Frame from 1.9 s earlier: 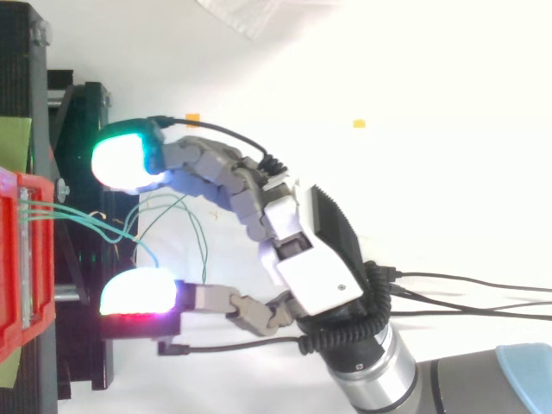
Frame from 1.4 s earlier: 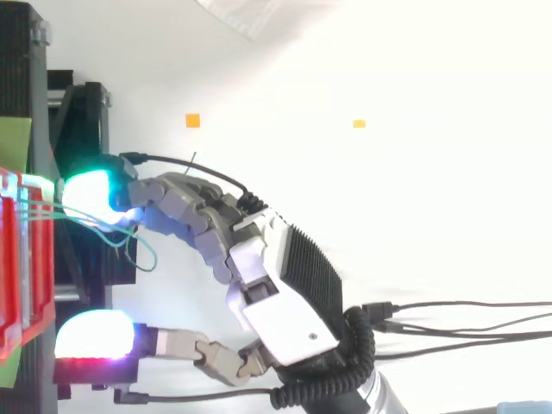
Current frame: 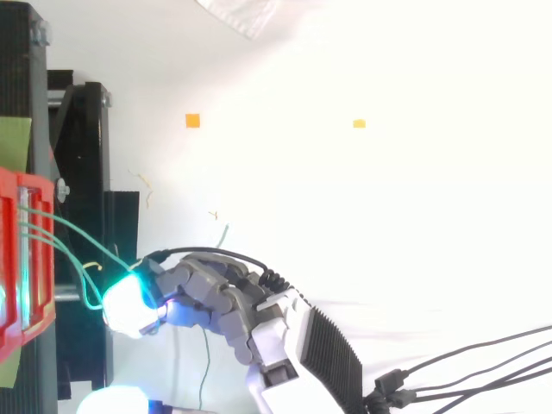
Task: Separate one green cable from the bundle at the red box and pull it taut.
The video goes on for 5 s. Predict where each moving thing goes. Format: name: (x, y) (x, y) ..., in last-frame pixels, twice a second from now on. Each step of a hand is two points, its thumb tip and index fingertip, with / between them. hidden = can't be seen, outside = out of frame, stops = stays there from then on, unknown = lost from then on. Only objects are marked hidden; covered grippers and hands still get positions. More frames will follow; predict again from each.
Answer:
green cable with yellow tag: (145, 286) (150, 289) (155, 292) (166, 272) (168, 279) (177, 266) (180, 268) (184, 271) (187, 272) (191, 266) (194, 260)
green cable: (108, 306) (116, 277) (123, 248) (123, 188) (128, 235) (119, 194) (122, 202) (125, 211) (127, 216) (125, 210) (123, 204)
green cable: (102, 307) (114, 279) (126, 251) (126, 191) (131, 241) (121, 198) (125, 206) (129, 215) (131, 221) (129, 214) (126, 207)
robot hand with glowing fingertips: (83, 409)/(112, 322) (113, 387)/(119, 326) (144, 366)/(125, 330) (204, 335)/(168, 317) (191, 335)/(187, 312) (195, 356)/(201, 329) (204, 369)/(209, 338) (213, 382)/(218, 347) (222, 390)/(226, 352) (232, 376)/(236, 344) (241, 362)/(246, 336)

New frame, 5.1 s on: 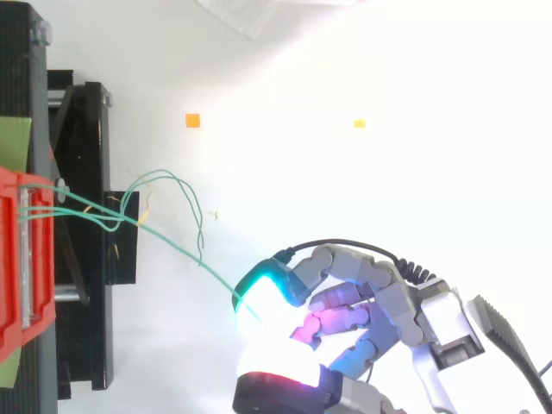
green cable with yellow tag: (195, 259) (199, 256) (199, 256) (193, 268) (189, 280) (195, 262) (196, 249) (197, 243) (199, 236) (200, 231) (200, 229)
robot hand with glowing fingertips: (243, 359)/(248, 335) (256, 348)/(261, 324) (254, 339)/(263, 325) (249, 350)/(266, 343) (229, 386)/(251, 375) (217, 400)/(242, 380) (221, 367)/(248, 343) (234, 339)/(254, 320) (244, 314)/(258, 300) (244, 305)/(256, 294) (246, 300)/(257, 289)

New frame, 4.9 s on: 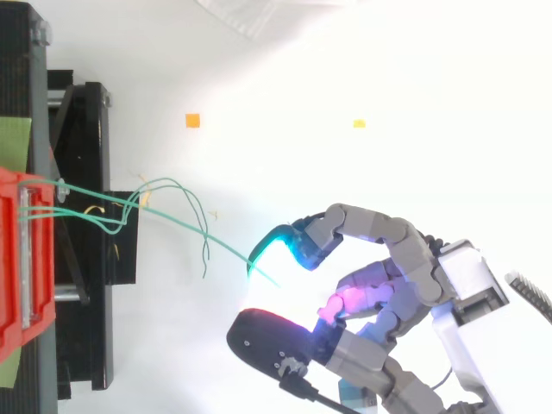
green cable with yellow tag: (200, 231) (199, 220) (198, 213) (198, 212) (198, 212) (193, 208) stops
robot hand with glowing fingertips: (246, 303)/(256, 292) (248, 290)/(263, 280) (250, 281)/(267, 272) stops

